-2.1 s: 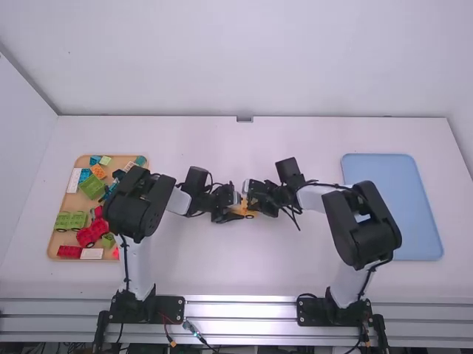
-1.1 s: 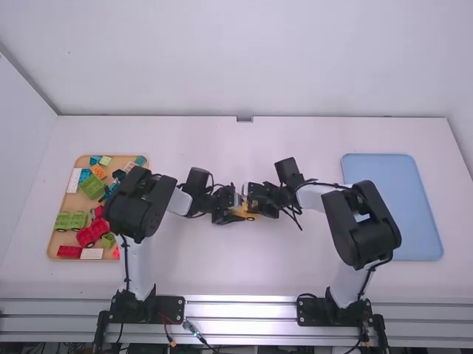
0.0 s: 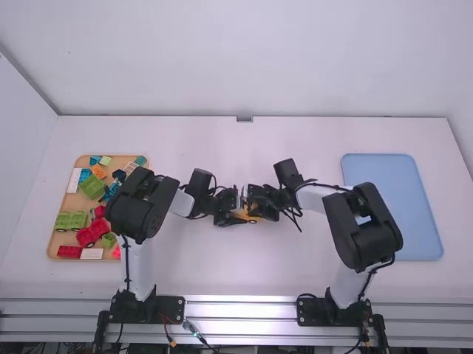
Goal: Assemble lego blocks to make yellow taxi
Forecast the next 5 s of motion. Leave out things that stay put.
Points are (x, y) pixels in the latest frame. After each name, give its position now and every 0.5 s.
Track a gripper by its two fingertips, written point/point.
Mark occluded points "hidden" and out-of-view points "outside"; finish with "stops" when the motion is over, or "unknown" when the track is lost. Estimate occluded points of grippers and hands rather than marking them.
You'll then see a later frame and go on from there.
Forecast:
robot's right gripper: (248, 214)/(249, 205) (249, 214)/(249, 206) (247, 214)/(248, 206) (248, 216)/(249, 203) (248, 215)/(250, 197) (250, 214)/(252, 198) (251, 214)/(253, 197) (250, 212)/(252, 200) (250, 212)/(251, 203) (250, 214)/(252, 199) (252, 205)/(253, 195)

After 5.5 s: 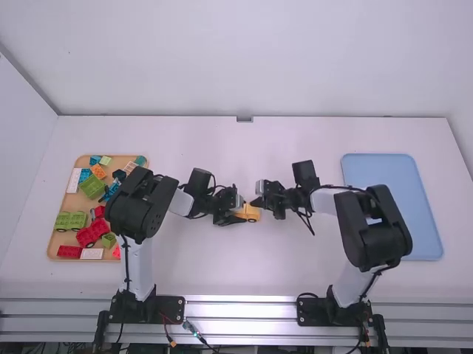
robot's left gripper: (245, 204)/(245, 220) (245, 204)/(245, 220) (245, 204)/(245, 220) (245, 204)/(245, 220) (245, 204)/(245, 220) (244, 203)/(244, 219) (244, 198)/(245, 224) (234, 195)/(237, 220) (188, 156)/(202, 183) (126, 138)/(160, 146) (78, 123)/(115, 116)
robot's right gripper: (251, 204)/(251, 204) (250, 206)/(250, 206) (249, 208)/(249, 208) (248, 206)/(248, 206) (248, 208)/(248, 208) (248, 202)/(248, 202) (255, 204)/(261, 175) (257, 201)/(265, 174) (257, 201)/(265, 174) (256, 196)/(265, 169) (250, 198)/(259, 171)

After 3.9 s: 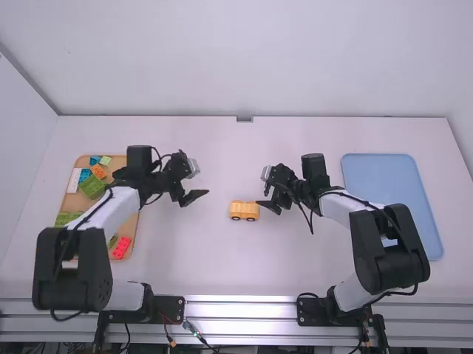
orange-yellow curved lego brick: (98, 171) (98, 171) (98, 171) (98, 171) (98, 171) (98, 171) (98, 171) (98, 171) (99, 172) (99, 171) (108, 164)
robot's left gripper: (198, 165)/(209, 191) (136, 135)/(168, 148) (86, 123)/(124, 119) (62, 143)/(93, 130) (76, 166)/(101, 151) (90, 174)/(111, 162) (93, 179)/(110, 169) (95, 179)/(109, 171) (96, 178)/(106, 172) (98, 178)/(106, 173) (99, 164)/(106, 161)
robot's right gripper: (257, 201)/(265, 174) (256, 197)/(265, 170) (251, 197)/(260, 170) (246, 200)/(255, 172) (246, 199)/(256, 172) (246, 198)/(256, 171) (246, 199)/(257, 172) (246, 199)/(257, 172) (246, 199)/(257, 172) (246, 199)/(257, 173) (244, 189)/(259, 164)

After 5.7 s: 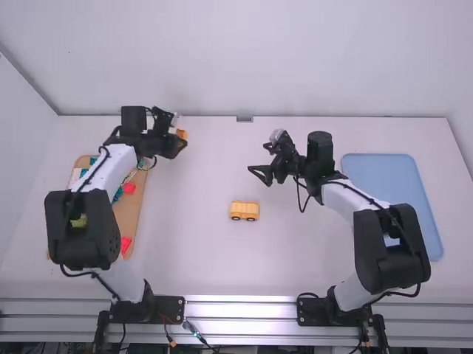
orange-yellow curved lego brick: (180, 137) (221, 163) (229, 170) (230, 171) (230, 172) stops
robot's left gripper: (176, 139)/(183, 141) (223, 161)/(225, 168) (231, 170)/(233, 177) (232, 171)/(234, 178) (233, 173)/(234, 181) stops
robot's right gripper: (249, 167)/(263, 146) (239, 177)/(244, 149) (232, 181)/(232, 158) (230, 179)/(230, 162) (230, 179)/(230, 162) (230, 178)/(230, 164) (230, 178)/(230, 164) (226, 180)/(226, 169) (226, 180)/(226, 168) (230, 178)/(230, 166) (228, 179)/(228, 170)

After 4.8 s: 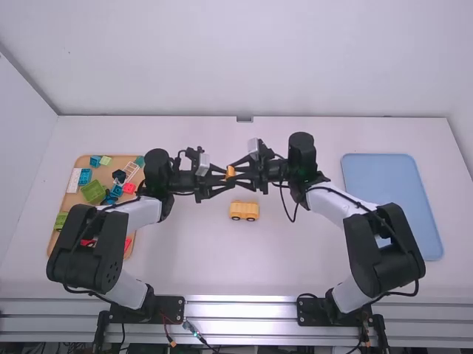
orange-yellow curved lego brick: (230, 176) (230, 176) (251, 176) (276, 199) (284, 211) (285, 214) (279, 212) stops
robot's left gripper: (234, 175)/(234, 183) (233, 165)/(236, 193) (218, 162)/(233, 182) (204, 150)/(224, 166) (203, 150)/(224, 166) (203, 151)/(224, 167) (202, 152)/(223, 168) (202, 152)/(223, 168) (202, 157)/(223, 172) (220, 170)/(228, 196) (232, 181)/(233, 209)
robot's right gripper: (227, 180)/(227, 169) (228, 176)/(228, 167) (248, 169)/(253, 164) (269, 197)/(273, 189) (276, 212)/(278, 203) (277, 215)/(279, 207) (268, 208)/(269, 200) (270, 214)/(272, 202) (263, 217)/(267, 191) (267, 206)/(275, 178) (270, 221)/(276, 196)

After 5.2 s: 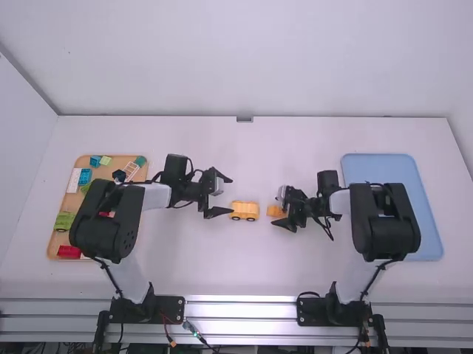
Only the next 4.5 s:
orange-yellow curved lego brick: (276, 211) (276, 211) (276, 210) (275, 208) (276, 208) (274, 209) (274, 208) (273, 207) (267, 204) (259, 205)
robot's left gripper: (233, 182)/(234, 210) (234, 182)/(234, 211) (237, 189)/(237, 218) (236, 190)/(236, 218) (237, 189)/(237, 218) (237, 189)/(237, 218) (237, 189)/(237, 218) (237, 190)/(236, 219) (240, 190)/(240, 218) (243, 195)/(243, 222)
robot's right gripper: (272, 222)/(275, 199) (272, 215)/(274, 206) (272, 212)/(273, 204) (272, 213)/(274, 202) (277, 213)/(279, 204) (274, 214)/(276, 205) (274, 213)/(275, 205) (273, 211)/(274, 204) (268, 210)/(269, 202) (258, 210)/(258, 202)

